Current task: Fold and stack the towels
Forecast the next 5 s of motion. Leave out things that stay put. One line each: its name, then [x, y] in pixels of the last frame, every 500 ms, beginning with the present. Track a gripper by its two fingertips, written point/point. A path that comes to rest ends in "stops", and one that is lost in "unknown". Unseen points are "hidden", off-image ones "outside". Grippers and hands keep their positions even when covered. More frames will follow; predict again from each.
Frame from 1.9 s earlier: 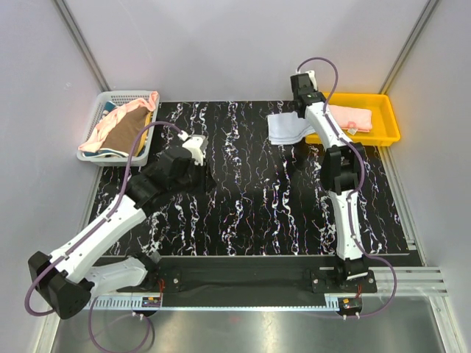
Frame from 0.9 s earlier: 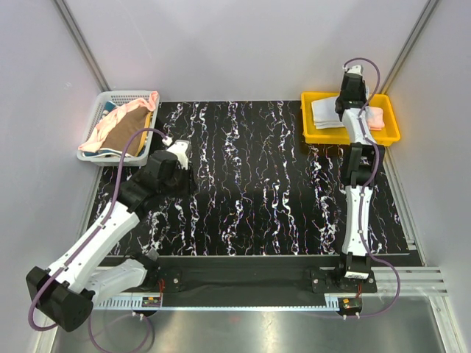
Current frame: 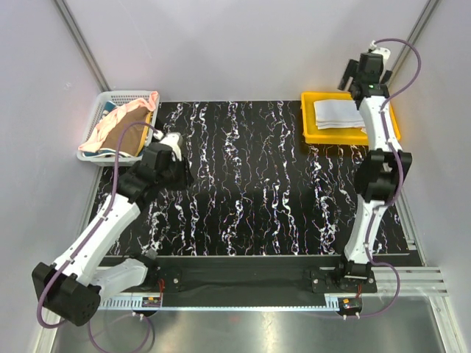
brown and yellow bear towel: [127, 132] [127, 132] [128, 131] [128, 129] [128, 124] [130, 118] [132, 113] [124, 92] [207, 132] [233, 168] [253, 200]
crumpled peach towel: [114, 121] [114, 121] [114, 121] [115, 121] [117, 123] [120, 125] [123, 127] [135, 130] stops
robot's left gripper: [184, 179]/[192, 179] [144, 128]/[155, 120] [126, 134]/[132, 128] [126, 125]/[127, 125] [119, 105]/[119, 104] [127, 104]/[128, 104] [128, 95]/[128, 95] [117, 76]/[117, 76] [196, 117]/[196, 117] [214, 196]/[225, 194] [217, 205]/[226, 204]
robot's right gripper: [345, 82]/[369, 90] [278, 131]/[299, 137] [262, 132]/[283, 137] [262, 132]/[282, 137] [261, 131]/[281, 136] [261, 132]/[281, 137] [259, 134]/[279, 139] [257, 136]/[277, 141] [266, 134]/[288, 140] [271, 182]/[294, 186] [274, 212]/[292, 217]

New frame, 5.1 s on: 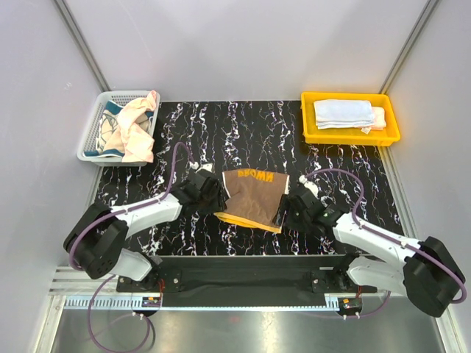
brown and yellow bear towel: [253, 200] [253, 200] [252, 200] [252, 201] [251, 202] [250, 201] [249, 182] [250, 142] [243, 142] [239, 171] [235, 179]
robot's left gripper: [215, 208]/[226, 207] [213, 213]/[223, 212] [215, 214]/[219, 213] [215, 214]/[217, 214] [216, 212]/[217, 212] [217, 203]/[218, 203] [206, 135]/[207, 135] [201, 56]/[202, 56] [203, 124]/[204, 123] [207, 213]/[208, 213] [193, 184]/[202, 179]
robot's right gripper: [273, 221]/[291, 226] [265, 224]/[279, 228] [272, 229]/[279, 231] [271, 230]/[282, 233] [265, 229]/[272, 231] [273, 225]/[274, 225] [279, 143]/[281, 143] [276, 56]/[277, 56] [272, 115]/[272, 115] [270, 214]/[276, 215] [270, 187]/[284, 189]

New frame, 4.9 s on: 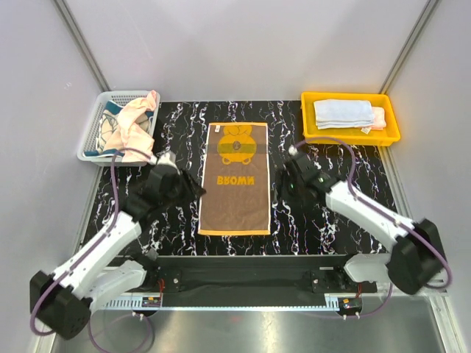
brown and yellow bear towel: [235, 179] [235, 179] [235, 179] [235, 179] [236, 179] [236, 173] [237, 168] [236, 176] [235, 188] [235, 193] [235, 194]
robot's left gripper: [195, 195]/[204, 191] [196, 131]/[205, 127] [199, 126]/[208, 121] [206, 126]/[214, 122] [212, 126]/[214, 126] [213, 123]/[213, 123] [209, 105]/[209, 105] [204, 139]/[204, 139] [204, 157]/[204, 157] [202, 173]/[202, 173] [204, 181]/[204, 181]
robot's right gripper: [272, 200]/[287, 202] [274, 125]/[286, 129] [265, 123]/[276, 126] [258, 127]/[269, 129] [259, 128]/[264, 129] [266, 127]/[266, 127] [270, 114]/[271, 114] [265, 147]/[266, 147] [267, 160]/[268, 160] [267, 176]/[267, 176] [265, 185]/[265, 185]

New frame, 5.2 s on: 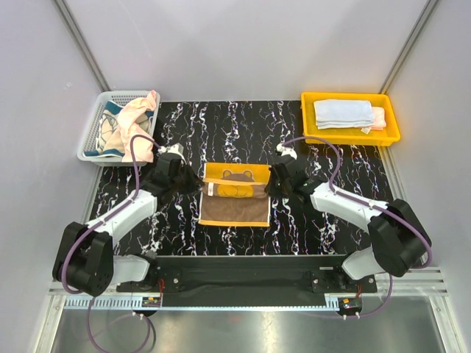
robot's left gripper: [203, 184]/[203, 184] [196, 193]/[203, 190] [199, 190]/[207, 188] [200, 192]/[207, 190] [202, 189]/[206, 188] [205, 185]/[206, 185] [205, 192]/[205, 192] [204, 196]/[204, 196] [202, 207]/[202, 207] [200, 208]/[200, 208] [194, 213]/[196, 212]
robot's right gripper: [266, 190]/[266, 190] [267, 197]/[274, 197] [264, 192]/[270, 193] [266, 195]/[273, 196] [268, 195]/[270, 196] [268, 189]/[269, 189] [271, 199]/[272, 199] [269, 206]/[270, 206] [269, 212]/[270, 212] [269, 216]/[272, 217] [270, 215]/[275, 216]

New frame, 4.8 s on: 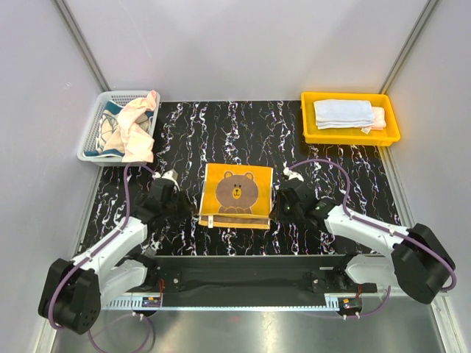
robot's left gripper: [196, 212]/[197, 211] [198, 205]/[200, 204] [205, 220]/[206, 219] [205, 225]/[205, 224] [210, 179]/[213, 177] [205, 174]/[209, 174] [200, 173]/[206, 172] [201, 169]/[206, 168] [201, 167]/[208, 165] [203, 167]/[209, 165] [207, 164]/[208, 164]
robot's right gripper: [270, 216]/[273, 216] [266, 212]/[270, 212] [266, 226]/[270, 227] [274, 227]/[279, 228] [270, 183]/[277, 185] [267, 173]/[274, 174] [268, 171]/[275, 172] [268, 168]/[275, 169] [266, 165]/[273, 166] [267, 167]/[273, 168] [268, 165]/[269, 165]

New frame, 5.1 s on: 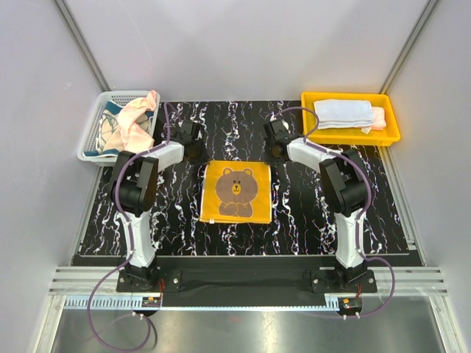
brown and yellow bear towel: [236, 192] [240, 183] [243, 180] [243, 173] [243, 174] [244, 174] [244, 173] [244, 174] [244, 175] stops
robot's left gripper: [209, 163]/[209, 163] [208, 143]/[208, 143] [207, 161]/[207, 161] [210, 148]/[210, 148] [206, 144]/[212, 141] [219, 162]/[222, 161] [221, 166]/[223, 165] [213, 156]/[218, 154] [210, 139]/[220, 134] [211, 149]/[221, 144] [213, 154]/[223, 147]
robot's right gripper: [268, 163]/[269, 163] [272, 143]/[273, 143] [276, 157]/[277, 157] [277, 155]/[278, 155] [271, 146]/[272, 146] [272, 145]/[273, 146] [273, 143]/[274, 143] [272, 154]/[273, 154] [265, 158]/[266, 158] [261, 171]/[262, 171] [262, 175]/[263, 175]

